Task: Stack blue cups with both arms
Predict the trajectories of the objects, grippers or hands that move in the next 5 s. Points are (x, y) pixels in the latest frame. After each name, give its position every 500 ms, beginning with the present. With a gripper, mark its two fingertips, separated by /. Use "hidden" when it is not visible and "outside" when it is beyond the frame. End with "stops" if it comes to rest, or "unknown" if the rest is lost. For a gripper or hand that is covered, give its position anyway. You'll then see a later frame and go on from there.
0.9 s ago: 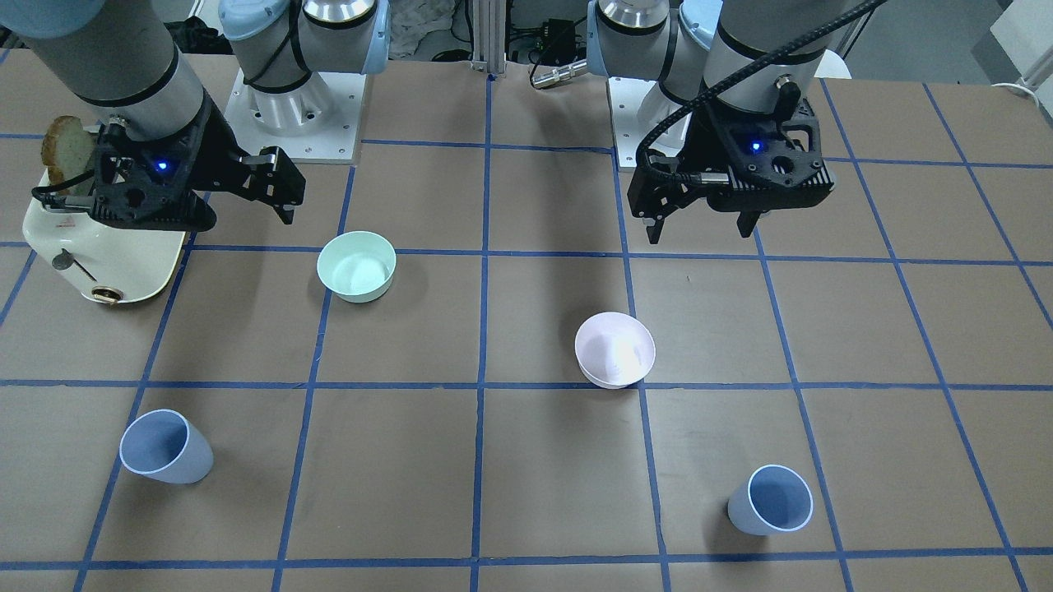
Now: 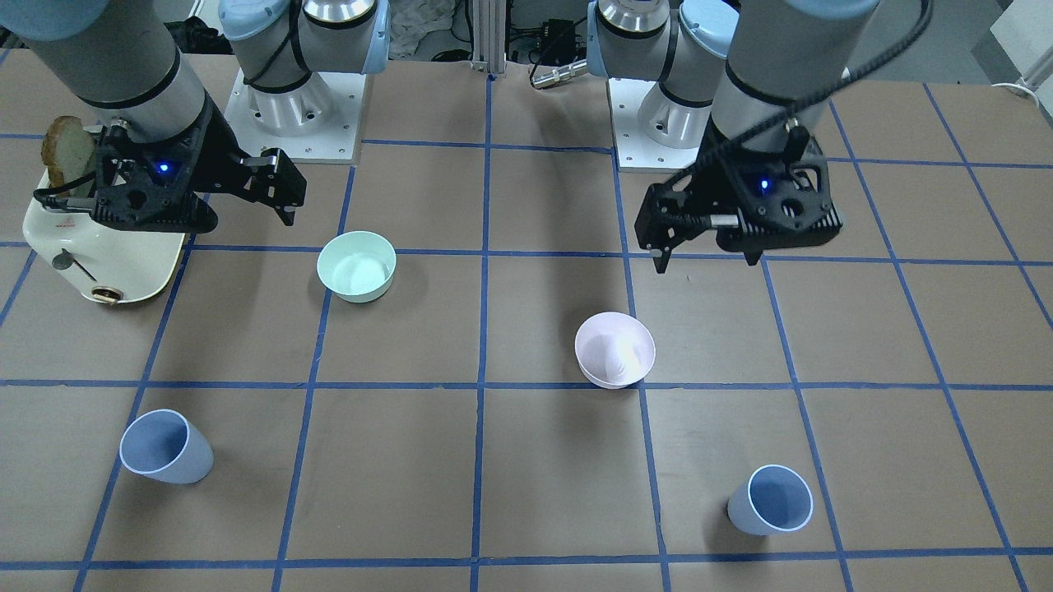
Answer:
blue cup: (166, 447) (166, 447) (166, 447) (166, 447) (166, 447) (166, 447) (166, 447) (167, 438) (181, 426) (225, 408) (278, 395)
blue cup: (770, 500) (770, 500) (770, 500) (770, 500) (739, 493) (632, 470) (525, 447) (495, 445) (474, 444) stops
robot's left gripper: (743, 261)/(661, 268) (782, 414)/(703, 414) (781, 478)/(708, 473) (763, 496)/(711, 491) (741, 499)/(738, 499) (669, 491)/(666, 491) (499, 444)/(497, 444) (465, 438)/(453, 439) (512, 348)/(446, 356) (583, 192)/(507, 205) (642, 193)/(569, 194)
robot's right gripper: (290, 220)/(209, 217) (283, 225)/(202, 221) (241, 242)/(162, 235) (173, 304)/(97, 291) (150, 370)/(81, 354) (154, 416)/(91, 398) (156, 428)/(98, 410) (155, 425)/(124, 417) (142, 420)/(137, 419) (153, 409)/(147, 407) (270, 373)/(264, 371)

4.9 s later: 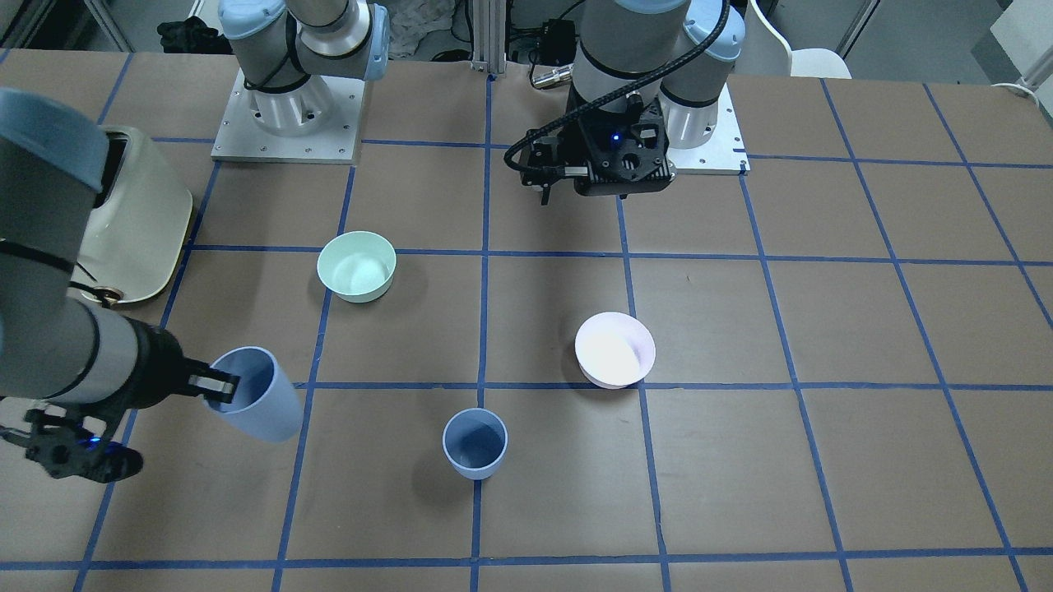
blue cup: (257, 395) (330, 397) (404, 399) (468, 403) (471, 416) (475, 429) stops
robot's left gripper: (616, 193)/(545, 199) (698, 187)/(624, 183) (718, 188)/(642, 185) (722, 188)/(646, 185) (722, 187)/(646, 184) (723, 187)/(646, 184) (737, 191)/(658, 187) stops
robot's right gripper: (226, 385)/(220, 383) (368, 351)/(362, 348) (436, 356)/(431, 353) (445, 386)/(440, 382) (446, 394)/(437, 388) (451, 412)/(405, 382) (370, 410)/(302, 385) (262, 324)/(175, 319) (249, 253)/(162, 247) (265, 217)/(181, 212) (281, 216)/(200, 213)

